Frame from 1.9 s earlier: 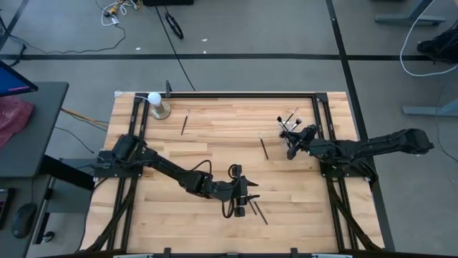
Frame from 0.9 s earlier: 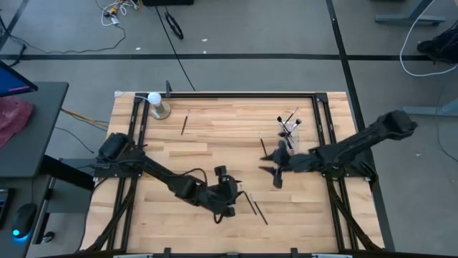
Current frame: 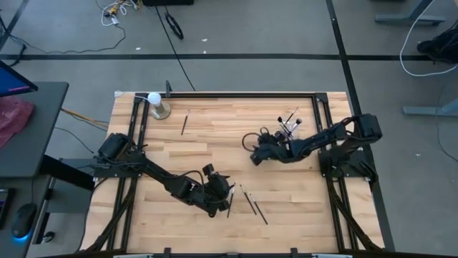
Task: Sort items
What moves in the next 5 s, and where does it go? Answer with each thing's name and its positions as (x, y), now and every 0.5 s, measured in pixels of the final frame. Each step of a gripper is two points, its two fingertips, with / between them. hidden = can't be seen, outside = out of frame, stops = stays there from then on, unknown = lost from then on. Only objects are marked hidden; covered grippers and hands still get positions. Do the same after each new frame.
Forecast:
clear brush holder: (289, 140) (290, 139) (291, 138) (294, 137) (298, 137) stops
robot's right gripper: (253, 146)/(260, 140) (255, 143)/(261, 139) (252, 147)/(256, 143) (261, 150)/(267, 145) (266, 145)/(272, 140) (259, 146)/(265, 141) (254, 167)/(258, 160) (265, 160)/(271, 154) (260, 147)/(268, 142) (262, 144)/(270, 140) (254, 155)/(258, 149)

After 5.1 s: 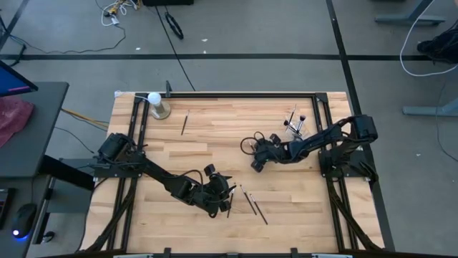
thin black makeup brush: (262, 148) (260, 148) (258, 147) (257, 163) (256, 179) (254, 187) (252, 185) (249, 182) (249, 180) (255, 175) (279, 149)
robot's left gripper: (232, 177)/(236, 185) (232, 177)/(236, 185) (232, 178)/(236, 186) (228, 177)/(231, 185) (239, 179)/(241, 187) (245, 188)/(246, 196) (245, 191)/(245, 192) (244, 183)/(244, 184) (245, 178)/(245, 179) (245, 176)/(246, 179) (238, 174)/(240, 182)
robot's right gripper: (254, 155)/(258, 150) (250, 151)/(254, 145) (256, 149)/(256, 149) (251, 162)/(251, 162) (246, 186)/(246, 185) (248, 190)/(248, 189) (248, 191)/(248, 190) (253, 189)/(252, 181) (245, 184)/(245, 177) (244, 180)/(244, 179) (273, 141)/(273, 140)

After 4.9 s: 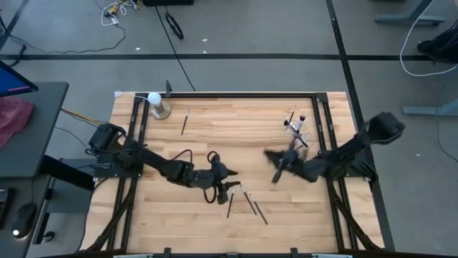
clear brush holder: (301, 136) (301, 136) (301, 136) (301, 136) (301, 136) (301, 136) (301, 136) (301, 136) (300, 136) (298, 137) (289, 138)
thin black makeup brush: (274, 156) (299, 125) (296, 118) (296, 118) hidden hidden hidden hidden (294, 123) (293, 123) hidden
robot's right gripper: (263, 152)/(263, 152) (300, 113)/(300, 113) (297, 102)/(297, 102) (297, 103)/(297, 103) (292, 106)/(293, 106) (288, 107)/(292, 107) (275, 115)/(280, 111) (292, 141)/(296, 134) (303, 149)/(308, 142) (299, 154)/(305, 147) (286, 153)/(290, 147)

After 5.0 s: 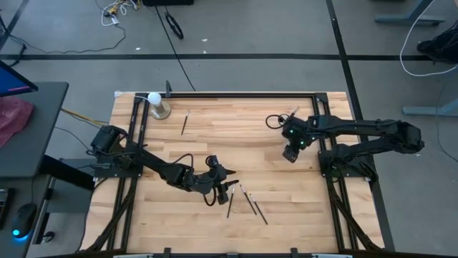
thin black makeup brush: (185, 123) (185, 123) (185, 123) (185, 123) (185, 123) hidden (185, 123) hidden (190, 130) (204, 149) (218, 162)
robot's left gripper: (236, 172)/(238, 180) (236, 172)/(238, 180) (230, 179)/(232, 187) (195, 147)/(200, 151) (183, 129)/(194, 134) (183, 118)/(193, 122) (182, 119)/(191, 121) (183, 124)/(185, 125) (192, 131)/(192, 132) (207, 152)/(207, 152) (221, 161)/(221, 162)
robot's right gripper: (286, 153)/(290, 147) (284, 152)/(288, 146) (272, 183)/(272, 172) (264, 197)/(264, 187) (262, 197)/(262, 186) (261, 197)/(262, 187) (261, 197)/(262, 187) (260, 195)/(260, 185) stops

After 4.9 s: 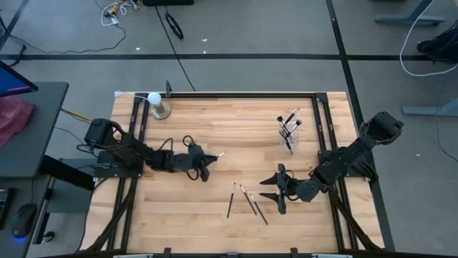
thin black makeup brush: (214, 158) (235, 178) (235, 183) (237, 187) (256, 177) (291, 145) (291, 134) (290, 129) (288, 132) stops
robot's left gripper: (216, 159)/(216, 159) (238, 177)/(238, 177) (239, 184)/(239, 185) (239, 184)/(239, 185) (238, 178)/(238, 185) (237, 177)/(239, 187) (238, 177)/(240, 186) (238, 177)/(240, 186) (238, 177)/(240, 186) (237, 184)/(238, 194) (231, 192)/(234, 202)
robot's right gripper: (259, 194)/(260, 184) (251, 194)/(252, 183) (247, 192)/(246, 180) (241, 190)/(241, 187) (257, 179)/(257, 179) (294, 141)/(294, 140) (293, 122)/(293, 122) (291, 125)/(292, 125) (291, 123)/(296, 119) (288, 131)/(292, 126) (274, 193)/(273, 188)

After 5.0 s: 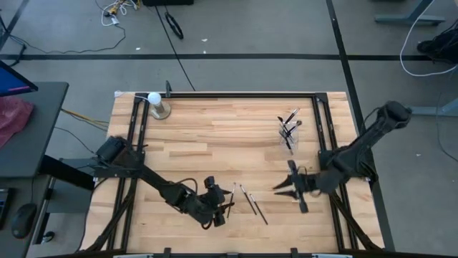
black brush with silver ferrule: (231, 200) (231, 200) (228, 196) (224, 194) (222, 193) (221, 193) (236, 190) (244, 192) (248, 194) (256, 191) (284, 157)
robot's left gripper: (231, 192)/(234, 202) (230, 184)/(235, 192) (227, 184)/(229, 187) (225, 185)/(226, 188) (221, 184)/(225, 191) (219, 186)/(220, 187) (242, 189)/(242, 189) (254, 193)/(254, 194) (254, 194)/(254, 194) (254, 192)/(254, 193) (252, 184)/(253, 192)
robot's right gripper: (274, 193)/(273, 188) (265, 199)/(265, 197) (265, 198)/(265, 196) (264, 198)/(264, 196) (264, 198)/(264, 196) (264, 198)/(264, 196) (263, 199)/(263, 196) (253, 196)/(255, 188) (256, 199)/(256, 193) (258, 196)/(258, 195) (284, 160)/(284, 160)

